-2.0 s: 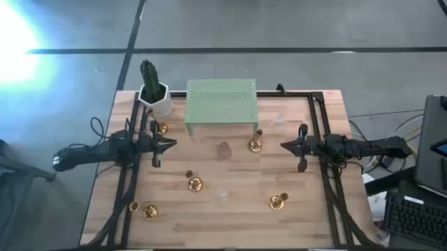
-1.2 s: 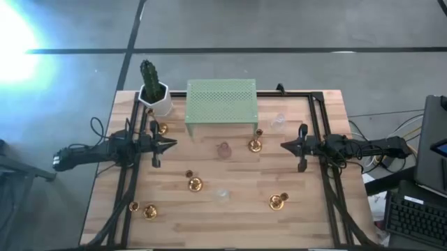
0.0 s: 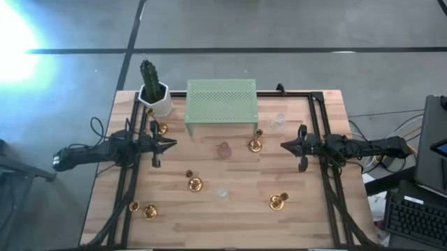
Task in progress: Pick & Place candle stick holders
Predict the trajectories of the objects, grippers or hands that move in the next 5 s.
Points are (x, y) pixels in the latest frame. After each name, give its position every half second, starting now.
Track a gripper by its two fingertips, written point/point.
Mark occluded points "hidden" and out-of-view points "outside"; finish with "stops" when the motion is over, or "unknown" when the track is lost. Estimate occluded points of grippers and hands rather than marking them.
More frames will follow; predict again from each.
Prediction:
robot's right gripper: (280, 145)/(280, 145) (281, 141)/(281, 140) (288, 143)/(288, 143) (300, 137)/(300, 137) (297, 136)/(297, 135) (289, 142)/(289, 142) (289, 133)/(289, 133) (286, 135)/(286, 135) (282, 139)/(282, 139) (271, 146)/(271, 145) (270, 147)/(270, 147)

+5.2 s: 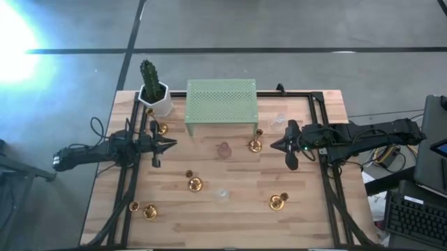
robot's left gripper: (178, 143)/(178, 145) (178, 143)/(178, 145) (178, 143)/(178, 145) (178, 142)/(178, 144) (174, 129)/(174, 129) (162, 121)/(162, 121) (157, 129)/(157, 129) (154, 130)/(157, 132) (152, 123)/(160, 125) (151, 118)/(160, 119) (154, 119)/(155, 119)
robot's right gripper: (271, 146)/(271, 146) (264, 149)/(264, 149) (261, 152)/(261, 152) (261, 151)/(261, 151) (261, 150)/(261, 150) (262, 149)/(262, 149) (262, 146)/(262, 146) stops

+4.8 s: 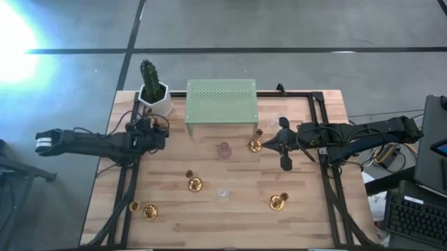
tall gold candlestick holder: (156, 122) (159, 121) (163, 101) (178, 96) (185, 88) (189, 80) (194, 72) stops
robot's left gripper: (151, 118)/(156, 119) (160, 118)/(161, 118) (162, 98)/(163, 98) (177, 92)/(178, 93) (191, 80)/(192, 81) (194, 72)/(195, 73) (195, 70)/(195, 70) (194, 70)/(195, 70) (193, 71)/(194, 72) (192, 76)/(194, 77) (190, 74)/(196, 77)

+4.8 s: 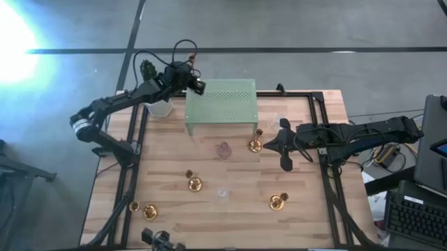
tall gold candlestick holder: (193, 181) (193, 181) (193, 181) (193, 181) (193, 181) (193, 181) (193, 181) (193, 181) (193, 181) (202, 170) (217, 155)
robot's left gripper: (191, 75)/(195, 77) (186, 75)/(194, 79) (182, 86)/(189, 91) (173, 107)/(178, 113) (172, 137)/(175, 145) (170, 161)/(172, 170) (185, 173)/(185, 182) (191, 174)/(189, 183) (194, 176)/(193, 183) (202, 170)/(202, 171) (216, 138)/(216, 139)

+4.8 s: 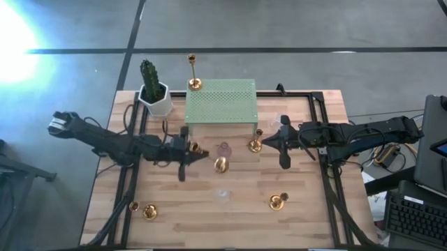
tall gold candlestick holder: (211, 158) (225, 149) (239, 140) (244, 134) (246, 138) (248, 139) (252, 134) (267, 114) (261, 100) (255, 85) (251, 73)
robot's left gripper: (209, 152)/(209, 153) (229, 130)/(229, 131) (245, 127)/(245, 128) (245, 128)/(245, 129) (247, 132)/(247, 133) (248, 133)/(248, 134) (243, 127)/(244, 133) (214, 119)/(216, 125) (194, 119)/(196, 126) (189, 117)/(190, 123) (184, 115)/(186, 121)
robot's right gripper: (261, 142)/(261, 142) (260, 139)/(260, 136) (249, 144)/(249, 136) (248, 141)/(248, 135) (245, 140)/(245, 134) (244, 137)/(244, 136) (250, 132)/(250, 132) (265, 110)/(265, 110) (255, 87)/(255, 87) (249, 74)/(249, 74) (249, 70)/(249, 70)

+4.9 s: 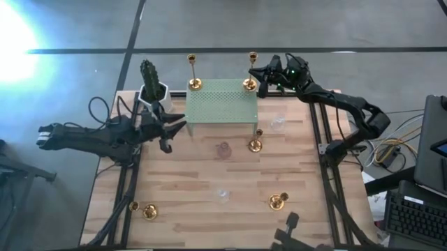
robot's right gripper: (249, 71)/(249, 70) (250, 68)/(250, 68) (248, 71)/(248, 70) (247, 70)/(247, 70) (247, 71)/(247, 71) (247, 74)/(248, 73) (248, 73)/(250, 68) (250, 74)/(255, 66) (268, 84)/(272, 76) (278, 115)/(280, 108) (284, 144)/(284, 138)

